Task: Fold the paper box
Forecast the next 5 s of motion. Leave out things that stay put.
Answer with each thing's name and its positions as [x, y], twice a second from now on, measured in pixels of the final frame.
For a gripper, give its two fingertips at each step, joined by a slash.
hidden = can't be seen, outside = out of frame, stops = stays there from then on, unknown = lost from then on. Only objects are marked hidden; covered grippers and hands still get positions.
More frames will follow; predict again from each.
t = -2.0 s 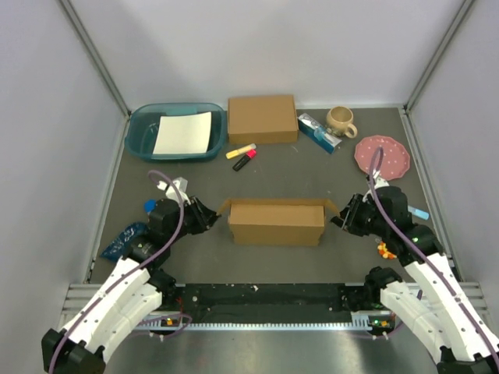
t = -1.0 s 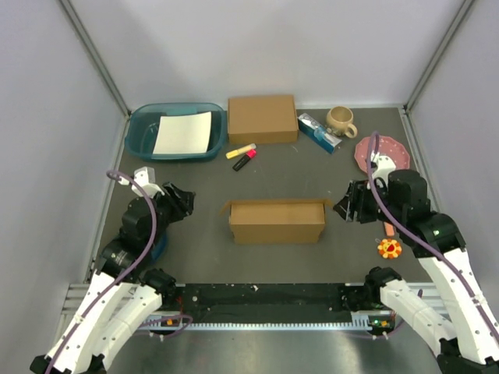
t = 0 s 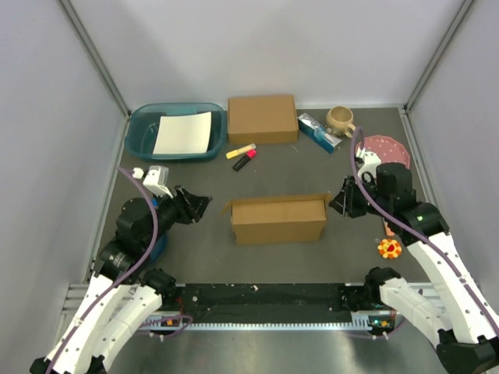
robot's left gripper: [200, 196]/[210, 196] [215, 207]/[223, 211] [220, 205]/[225, 208] [222, 207]/[222, 207] [222, 205]/[222, 205] stops
robot's right gripper: [329, 203]/[333, 202] [329, 203]/[332, 202] [327, 203]/[331, 203] [327, 203]/[329, 202] [324, 202]/[324, 202] [321, 202]/[321, 202] [319, 200]/[319, 200] stops

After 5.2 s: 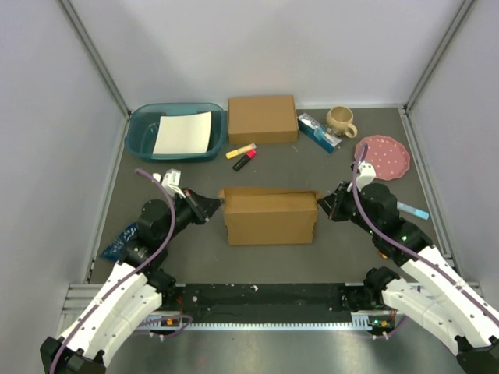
robot's right gripper: [318, 201]/[318, 201] [319, 203]/[319, 203] [320, 204]/[320, 204] [321, 204]/[321, 204] [321, 204]/[324, 205] [323, 203]/[330, 203] [321, 199]/[330, 200] [318, 197]/[331, 197] [320, 196]/[333, 195] [314, 189]/[326, 188] [318, 184]/[318, 184]

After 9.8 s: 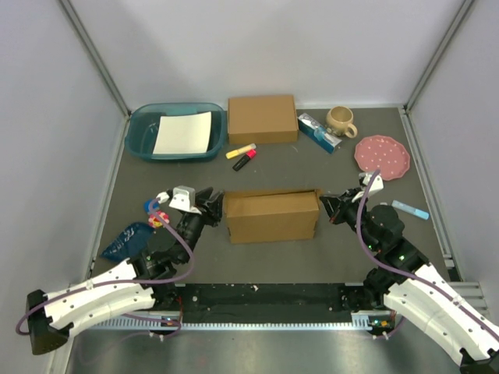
robot's left gripper: [213, 188]/[223, 190] [214, 191]/[222, 193] [215, 197]/[223, 199] [226, 201]/[226, 201] [229, 198]/[229, 198] [231, 198]/[231, 198] [230, 200]/[230, 200] [233, 197]/[233, 197] [229, 205]/[229, 205] [231, 195]/[231, 195] [231, 187]/[231, 187]

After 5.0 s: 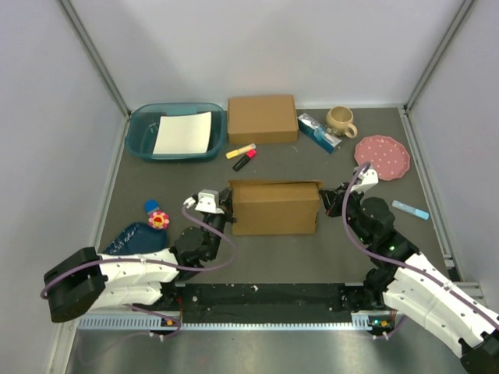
brown cardboard box with flaps: [275, 207] [275, 195] stops
robot's left gripper: [231, 187]/[231, 187] [232, 175]/[232, 175] [231, 173]/[231, 173] [232, 176]/[232, 176] [231, 177]/[231, 177] [226, 176]/[230, 176] [209, 168]/[225, 170] [210, 174]/[225, 176] [210, 175]/[225, 178] stops
robot's right gripper: [319, 189]/[319, 189] [321, 187]/[321, 187] [317, 181]/[317, 181] [312, 187]/[326, 184] [313, 171]/[329, 168] [312, 173]/[329, 170] [314, 178]/[330, 175] [304, 185]/[304, 185] [294, 183]/[294, 183] stops

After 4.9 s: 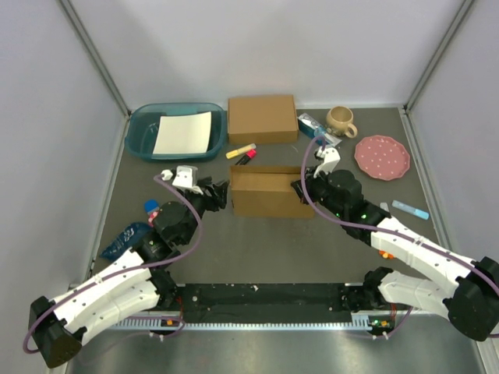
robot's left gripper: [211, 177]/[227, 179] [216, 178]/[230, 180] [220, 176]/[233, 177] [226, 177]/[229, 177] [229, 179]/[230, 179] [229, 178]/[229, 178] [230, 178]/[230, 178] [230, 178]/[230, 178] [231, 179]/[231, 179] stops

